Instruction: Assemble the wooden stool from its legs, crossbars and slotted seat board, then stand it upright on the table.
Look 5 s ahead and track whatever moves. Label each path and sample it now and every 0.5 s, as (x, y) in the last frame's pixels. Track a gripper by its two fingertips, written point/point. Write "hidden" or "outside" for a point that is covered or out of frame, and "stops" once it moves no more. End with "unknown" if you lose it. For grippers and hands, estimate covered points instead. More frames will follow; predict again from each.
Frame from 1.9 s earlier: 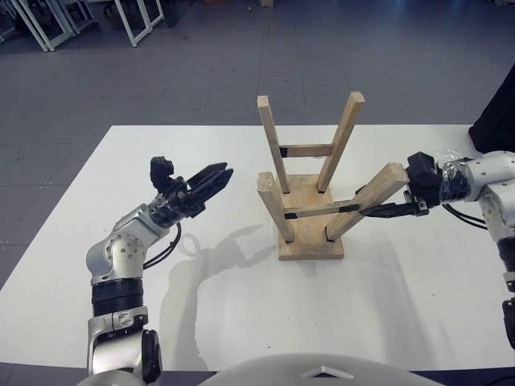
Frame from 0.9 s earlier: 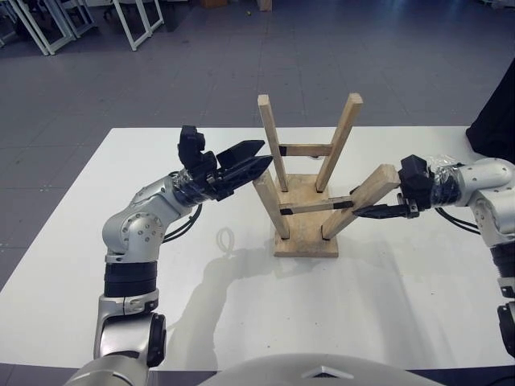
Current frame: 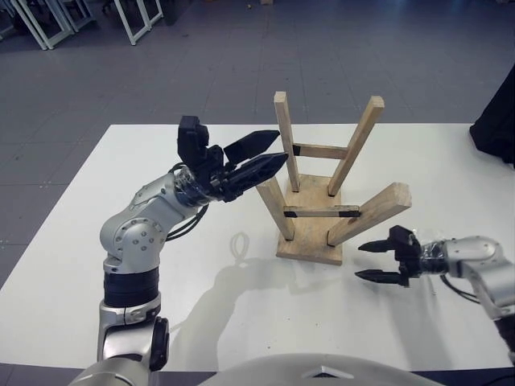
wooden stool: (323, 191) (324, 179) (322, 170) (322, 168) (323, 168) (323, 167) (323, 167) (323, 169) (322, 166) (314, 168) (291, 171)
left gripper: (280, 132)/(289, 154) (257, 118)/(266, 138) (259, 124)/(270, 144) (261, 127)/(272, 148) (262, 131)/(273, 151) (263, 134)/(274, 154) (262, 136)/(273, 156) (258, 140)/(269, 159) (266, 170)/(278, 191) (263, 175)/(276, 196) (268, 164)/(280, 189)
right gripper: (357, 249)/(354, 273) (349, 232)/(333, 250) (363, 220)/(345, 236) (370, 201)/(354, 218) (376, 181)/(363, 199) (381, 161)/(373, 180) (347, 102)/(379, 65) (346, 151)/(364, 118) (435, 77)/(401, 84) (390, 115)/(356, 129) (335, 146)/(308, 163)

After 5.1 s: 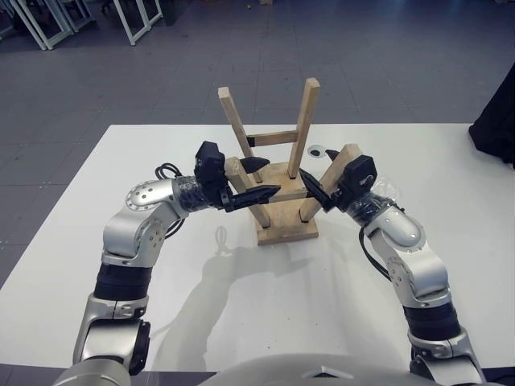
wooden stool: (286, 171) (273, 171) (270, 172) (272, 172) (274, 173) (270, 171) (261, 173) (243, 188) (244, 190) (246, 200) (242, 201)
left gripper: (270, 162)/(281, 187) (263, 160)/(272, 184) (254, 134)/(265, 156) (245, 93)/(258, 114) (235, 52)/(250, 72) (234, 92)/(249, 109) (219, 132)/(235, 146) (160, 112)/(174, 123) (159, 150)/(172, 167) (159, 151)/(177, 159) (166, 152)/(184, 159)
right gripper: (326, 150)/(299, 168) (312, 147)/(288, 170) (314, 125)/(290, 147) (328, 91)/(302, 110) (342, 57)/(313, 73) (363, 53)/(336, 60) (362, 84)/(340, 88) (286, 202)/(278, 227) (289, 213)/(283, 241) (273, 246)/(275, 278) (293, 203)/(286, 225)

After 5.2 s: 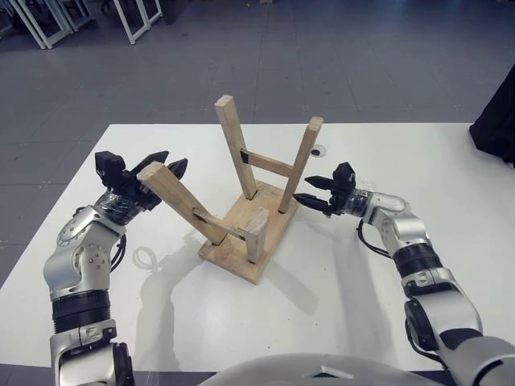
wooden stool: (241, 201) (234, 205) (228, 209) (233, 216) (238, 224) (264, 212) (290, 200) (304, 204) (305, 212) (306, 220) (305, 221)
left gripper: (169, 152)/(188, 159) (176, 154)/(194, 162) (183, 157)/(200, 166) (170, 154)/(188, 166) (158, 150)/(175, 167) (178, 169)/(196, 186) (197, 187)/(216, 205) (211, 199)/(227, 219) (221, 214)/(231, 238) (231, 229)/(236, 257) (236, 236)/(239, 263)
right gripper: (304, 179)/(293, 195) (291, 184)/(282, 202) (278, 190)/(272, 209) (284, 214)/(279, 233) (291, 239)/(286, 257) (312, 230)/(307, 241) (333, 221)/(329, 225) (348, 231)/(344, 236) (354, 247)/(350, 258) (360, 262)/(355, 279) (358, 267)/(353, 285)

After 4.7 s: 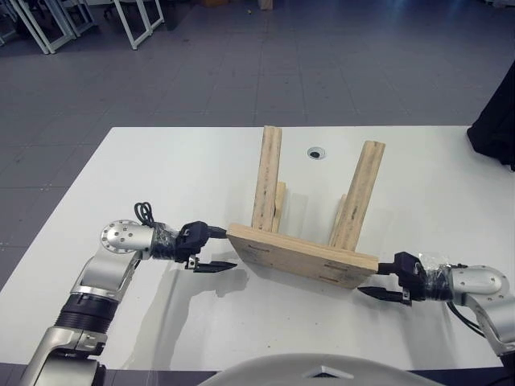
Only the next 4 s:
wooden stool: (307, 223) (303, 221) (300, 218) (300, 216) (300, 195) (295, 175) (288, 181) (294, 181) (300, 182)
left gripper: (235, 235)/(237, 265) (237, 237)/(240, 262) (239, 239)/(242, 260) (239, 242)/(242, 258) (208, 216)/(209, 220) (192, 188)/(190, 172) (208, 192)/(212, 176) (173, 172)/(192, 159) (137, 151)/(173, 142)
right gripper: (362, 268)/(357, 288) (356, 266)/(350, 284) (350, 265)/(343, 279) (350, 262)/(343, 276) (378, 251)/(372, 260) (384, 231)/(383, 226) (367, 191)/(374, 171) (405, 173)/(391, 148) (443, 156)/(408, 124)

